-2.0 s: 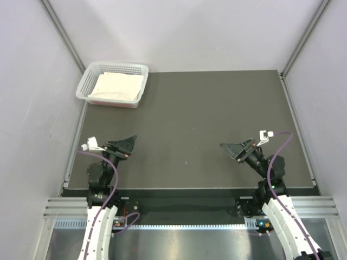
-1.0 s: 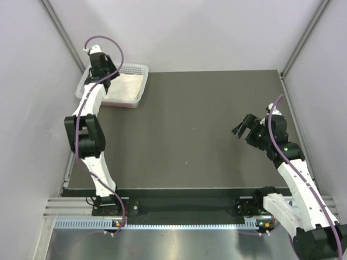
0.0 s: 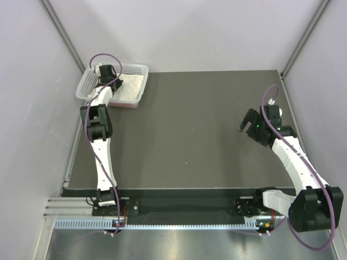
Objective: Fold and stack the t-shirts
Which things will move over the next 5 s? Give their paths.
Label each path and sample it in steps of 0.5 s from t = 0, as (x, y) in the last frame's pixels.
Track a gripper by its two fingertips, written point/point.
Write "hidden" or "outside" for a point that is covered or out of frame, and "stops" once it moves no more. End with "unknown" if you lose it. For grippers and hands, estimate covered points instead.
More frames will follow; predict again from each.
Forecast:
cream t-shirt: (117, 87) (117, 87) (117, 87) (117, 87) (117, 87) (118, 77) (124, 59) (136, 61) (156, 113) (171, 152) (167, 151)
robot's left gripper: (119, 83)/(119, 83) (118, 71)/(118, 71) (124, 68)/(131, 62) (136, 79)/(138, 76) (136, 76)/(136, 76) (131, 53)/(131, 53) outside (109, 21)/(109, 21) (145, 153)/(145, 153) (142, 141)/(142, 141) (143, 136)/(143, 136)
robot's right gripper: (239, 128)/(255, 138) (236, 129)/(252, 138) (237, 128)/(253, 137) (237, 128)/(253, 137) (236, 130)/(252, 140) (234, 131)/(250, 140) (227, 135)/(244, 140) (217, 139)/(233, 140) (179, 177)/(189, 167) (156, 193)/(166, 181) (162, 178)/(163, 177)

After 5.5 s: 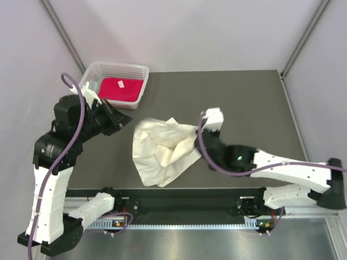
cream t-shirt: (164, 150) (222, 100) (202, 113) (197, 119) (197, 120) (180, 119) (118, 117) (136, 139) (172, 149) (183, 136) (181, 137)
robot's left gripper: (132, 117)/(132, 117) (113, 102)/(121, 103) (146, 120)/(156, 119) (161, 109)/(175, 120) (177, 103)/(185, 119) (161, 89)/(161, 89) (32, 60)/(32, 60) (108, 47)/(108, 47) (186, 89)/(186, 89) (201, 61)/(201, 61) (171, 74)/(187, 79)
robot's right gripper: (200, 129)/(200, 129) (232, 32)/(232, 32) (205, 53)/(205, 53) (202, 62)/(202, 62) (201, 66)/(201, 66) (201, 56)/(202, 56) (164, 83)/(165, 82) (181, 106)/(181, 105) (235, 124)/(235, 124) (242, 112)/(244, 112) (238, 126)/(253, 130)

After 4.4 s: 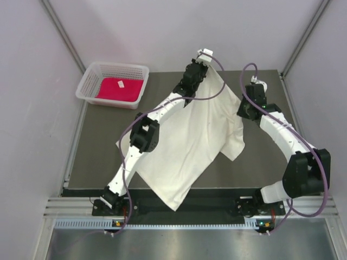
cream t-shirt: (183, 135) (181, 136) (180, 138) (179, 139) (179, 140) (179, 138) (180, 133) (182, 128) stops
robot's left gripper: (201, 60)/(201, 60) (175, 68)/(190, 73) (163, 97)/(181, 101) (139, 163)/(154, 153) (129, 169)/(143, 159) (134, 163)/(141, 157) (148, 134)/(148, 134) (153, 117)/(156, 115) (137, 141)/(144, 137) (138, 172)/(143, 167) (136, 176)/(141, 170)
robot's right gripper: (241, 113)/(242, 113) (239, 122)/(254, 126) (215, 147)/(230, 148) (210, 142)/(222, 143) (210, 137)/(222, 138) (210, 139)/(221, 140) (212, 135)/(213, 135) (206, 136)/(218, 137) (227, 154)/(231, 156) (225, 156)/(230, 158) (228, 156)/(232, 159)

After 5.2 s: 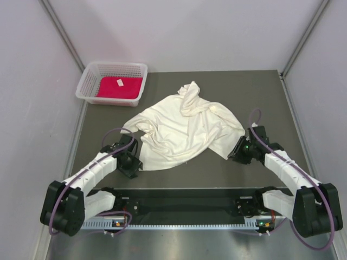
cream t-shirt: (183, 129) (183, 129) (183, 129) (183, 129) (184, 128) (184, 128) (195, 111) (211, 96) (224, 138) (211, 149) (203, 140)
robot's left gripper: (136, 175)/(141, 170) (137, 169)/(142, 162) (139, 171)/(144, 164) (138, 172)/(142, 167) (142, 170)/(142, 170) (141, 163)/(141, 163) (140, 116)/(140, 116) (125, 58)/(125, 58) (59, 50)/(59, 50) (142, 67)/(142, 67) (153, 85)/(153, 85)
robot's right gripper: (229, 156)/(233, 159) (229, 156)/(233, 159) (228, 156)/(232, 159) (229, 154)/(234, 158) (227, 157)/(230, 160) (227, 155)/(227, 155) (251, 102)/(251, 102) outside outside (288, 55)/(288, 55) (259, 84)/(260, 84)

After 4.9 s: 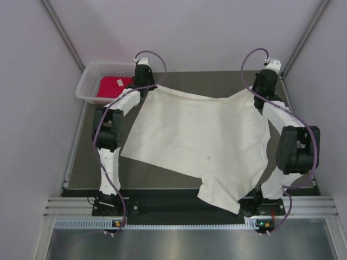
cream t-shirt: (203, 140) (203, 139) (203, 142) (202, 146) (202, 147) stops
white plastic basket: (112, 83) (112, 83) (111, 83) (110, 83) (108, 83) (107, 83) (106, 83) stops
red t-shirt: (119, 88) (119, 88) (118, 89) (116, 89) (114, 89) (113, 89) (112, 89) stops
robot's left gripper: (152, 84)/(152, 84) (150, 80)/(150, 80) (148, 87)/(148, 87) (144, 94)/(144, 94) (142, 102)/(142, 102) (140, 106)/(140, 106) (140, 110)/(140, 110) (138, 111)/(141, 111) (147, 113)/(151, 113) (159, 110)/(162, 109) (162, 114)/(165, 113)
robot's right gripper: (260, 84)/(260, 84) (261, 89)/(261, 90) (258, 118)/(258, 118) (259, 125)/(259, 125) (258, 129)/(258, 129) (256, 134)/(256, 135) (255, 140)/(256, 140) (255, 142)/(255, 143) (246, 158)/(247, 158) (250, 128)/(263, 136) (257, 128)/(265, 132)

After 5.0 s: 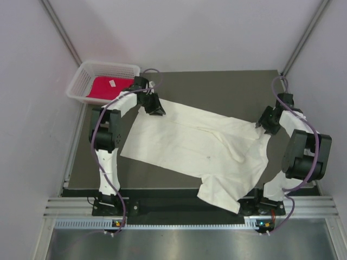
robot's left gripper: (162, 114)/(165, 113) (160, 115)/(161, 114) (158, 117)/(159, 116) (152, 121)/(154, 120) (156, 128)/(159, 127) (159, 146)/(161, 145) (156, 148)/(158, 147) (160, 140)/(162, 139) stops
robot's right gripper: (257, 127)/(265, 132) (261, 129)/(262, 129) (264, 129)/(265, 129) (265, 128)/(266, 129) (266, 121)/(279, 127) (225, 152)/(228, 152) (228, 146)/(230, 147) (234, 128)/(240, 128) (236, 131)/(240, 132) (232, 144)/(234, 144) (232, 138)/(235, 138)

